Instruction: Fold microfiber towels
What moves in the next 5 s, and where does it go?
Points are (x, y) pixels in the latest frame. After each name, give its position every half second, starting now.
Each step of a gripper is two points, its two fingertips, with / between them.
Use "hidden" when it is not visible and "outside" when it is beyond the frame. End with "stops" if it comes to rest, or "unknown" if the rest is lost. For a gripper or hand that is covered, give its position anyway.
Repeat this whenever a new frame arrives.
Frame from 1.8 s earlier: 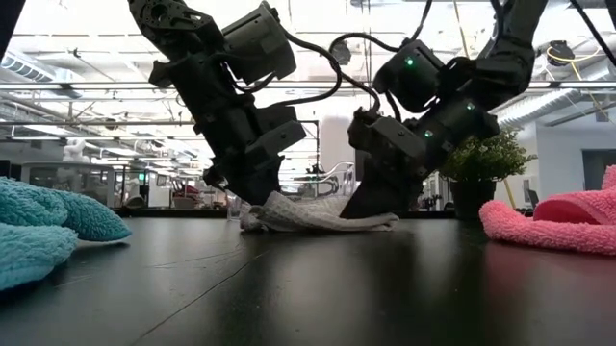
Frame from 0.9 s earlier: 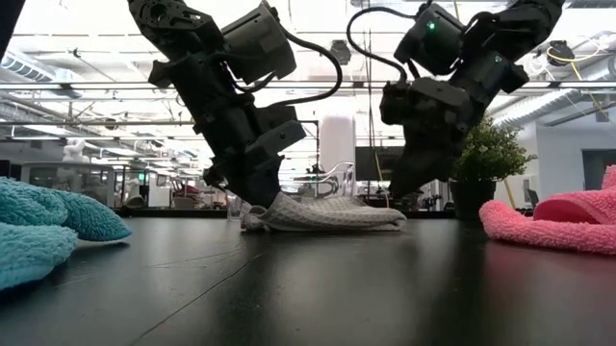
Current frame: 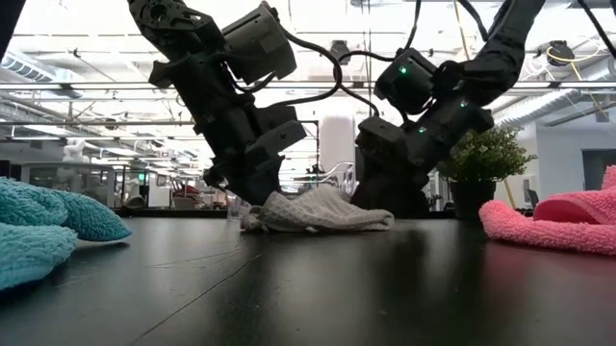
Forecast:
grey waffle towel: (317, 210) (318, 212) (321, 213) (312, 143) (286, 124) (276, 134) (268, 148) (258, 160) (255, 166) (257, 176) (258, 187)
left gripper: (276, 213)/(280, 210) (274, 196)/(279, 193) (266, 179)/(273, 176) (226, 164)/(231, 162) (198, 159)/(203, 157) (193, 157)/(199, 156) stops
right gripper: (369, 217)/(348, 206) (368, 216)/(356, 209) (368, 214)/(364, 211) (333, 100)/(330, 95) (303, 81)/(300, 76) (289, 96)/(286, 91) (278, 110)/(275, 106) (267, 122)/(264, 117) (263, 128)/(260, 124) (268, 146)/(265, 142) (273, 164)/(269, 161)

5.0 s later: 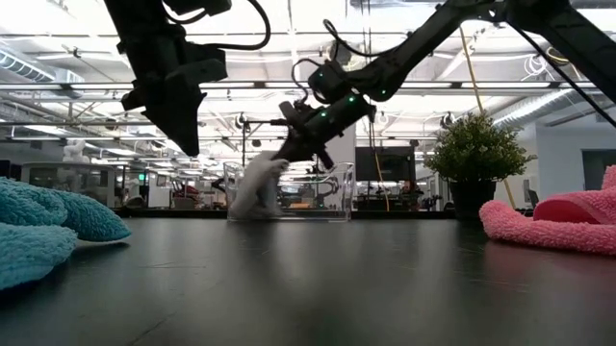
grey waffle towel: (258, 187) (273, 191) (279, 186) (280, 175) (282, 172) (274, 180) (291, 190) (305, 203) (308, 206) stops
right gripper: (273, 164)/(269, 161) (296, 175)/(292, 173) (301, 163)/(297, 161) (293, 136)/(289, 133) (287, 130)/(283, 127) (287, 145)/(284, 142) (309, 169)/(305, 166) (323, 157)/(315, 155) (321, 149)/(314, 146) (317, 144)/(311, 140) (337, 122)/(331, 118)

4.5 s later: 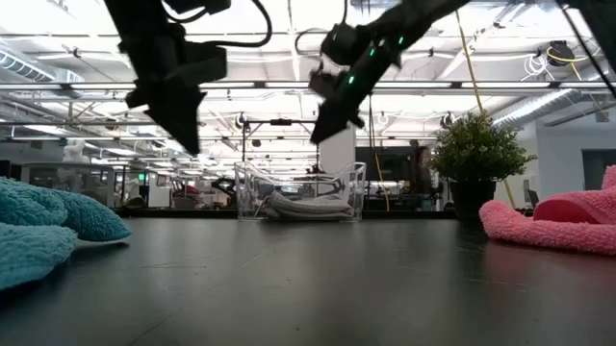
teal microfiber towel: (38, 229) (38, 229) (38, 229) (38, 229) (38, 229) (38, 228) (36, 231) (73, 201) (153, 142) (236, 93) (249, 104)
left gripper: (192, 156)/(199, 153) outside outside outside outside outside outside outside (137, 86)/(142, 83) outside outside
right gripper: (317, 144)/(311, 140) (337, 122)/(331, 118) (357, 100)/(351, 96) (372, 82)/(368, 79) (372, 82)/(368, 79) (372, 82)/(368, 79) (372, 82)/(368, 79) (372, 82)/(368, 79) (370, 81)/(365, 77) (363, 84)/(359, 80) (355, 97)/(350, 93)

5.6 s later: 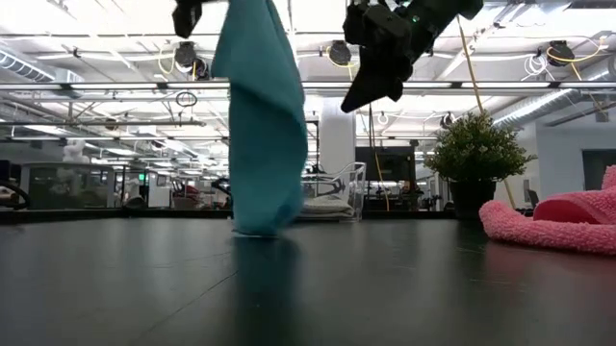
teal microfiber towel: (264, 117) (254, 125) (244, 133) (240, 134) stops
left gripper: (246, 0)/(248, 0) (242, 5)/(243, 3) (237, 10)/(238, 6) (236, 10)/(237, 6) (235, 9)/(235, 5) stops
right gripper: (346, 112)/(341, 108) (335, 104)/(330, 96) (325, 95)/(320, 84) (318, 88)/(314, 76) (307, 97)/(306, 84) (293, 115)/(296, 101) (288, 116)/(290, 102) (284, 112)/(286, 98) (282, 111)/(284, 96) (262, 110)/(260, 80) (261, 102)/(258, 67)

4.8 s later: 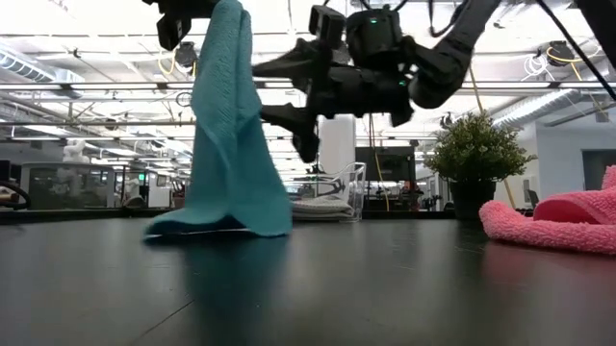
teal microfiber towel: (229, 135) (246, 132) (263, 129) (280, 127) (300, 129) (305, 129) (309, 113) (348, 91) (378, 98) (396, 132) (470, 175)
left gripper: (230, 7)/(231, 3) (230, 10)/(231, 6) (230, 14)/(232, 9) (231, 17)/(233, 12) (234, 21)/(236, 16) (233, 24)/(235, 19) (234, 14)/(236, 12) (241, 0)/(243, 0) outside (281, 104)/(286, 84) (314, 130)/(317, 105)
right gripper: (249, 110)/(246, 70) (278, 90)/(275, 63) (306, 70)/(303, 56) (331, 52)/(328, 48) (338, 42)/(335, 38) (338, 37)/(335, 33) (339, 27)/(336, 23) outside outside outside (425, 61)/(420, 57)

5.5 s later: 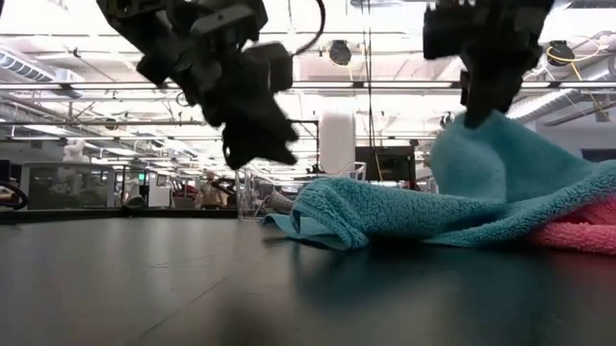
teal microfiber towel: (472, 194) (472, 196) (472, 196) (458, 190) (418, 179) (325, 160) (318, 148) (308, 143) (300, 146) (294, 159) (294, 170)
left gripper: (296, 161)/(298, 138) (298, 208)/(304, 183) (308, 206)/(312, 192) (304, 172)/(307, 164) (284, 119)/(288, 113) (246, 78)/(249, 73) (233, 71)/(237, 65) (224, 71)/(228, 66) (215, 77)/(219, 73) (184, 91)/(189, 87) (160, 116)/(167, 112)
right gripper: (471, 128)/(465, 125) (472, 136)/(466, 133) (469, 136)/(463, 133) (458, 131)/(453, 128) (430, 116)/(425, 113) (372, 80)/(368, 76) (376, 80)/(372, 75) (375, 84)/(372, 80) (370, 95)/(367, 91) (387, 120)/(383, 116) (410, 133)/(405, 129)

